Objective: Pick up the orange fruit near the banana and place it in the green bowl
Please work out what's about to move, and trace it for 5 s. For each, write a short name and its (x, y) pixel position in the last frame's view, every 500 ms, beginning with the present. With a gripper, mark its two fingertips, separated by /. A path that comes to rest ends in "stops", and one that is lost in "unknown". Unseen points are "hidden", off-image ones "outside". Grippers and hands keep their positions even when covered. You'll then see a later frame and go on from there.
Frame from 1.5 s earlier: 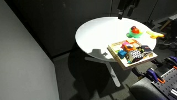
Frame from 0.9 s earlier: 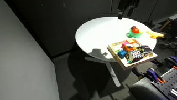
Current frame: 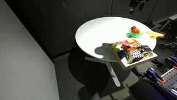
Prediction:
gripper: (141, 10)/(132, 14) (149, 9)/(140, 12) (155, 11)/(146, 14) (159, 19)/(151, 21) (159, 23)/(151, 25) (159, 23)/(151, 25) (159, 24)/(152, 25) (161, 27)/(153, 29) (159, 30)/(152, 32) (157, 30)/(151, 32) (157, 31)/(151, 34)

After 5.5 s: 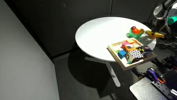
orange fruit: (153, 36) (153, 36) (153, 36) (153, 36) (154, 32) (151, 29) (147, 27) (144, 25) (142, 25) (139, 27) (139, 27)
gripper: (157, 32)/(152, 35) (156, 33)/(152, 36) (155, 34)/(152, 36) (155, 33)/(152, 35) (155, 31)/(151, 33) (152, 28)/(148, 29) (149, 24)/(145, 26) (146, 23)/(141, 25) (144, 23)/(139, 25) (145, 22)/(139, 25) (145, 22)/(138, 25)

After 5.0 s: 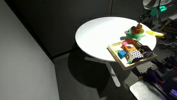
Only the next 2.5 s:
gripper: (145, 22)/(138, 25) (149, 23)/(142, 26) (156, 22)/(149, 25) (163, 21)/(156, 24) (170, 19)/(162, 22) outside/(169, 16)

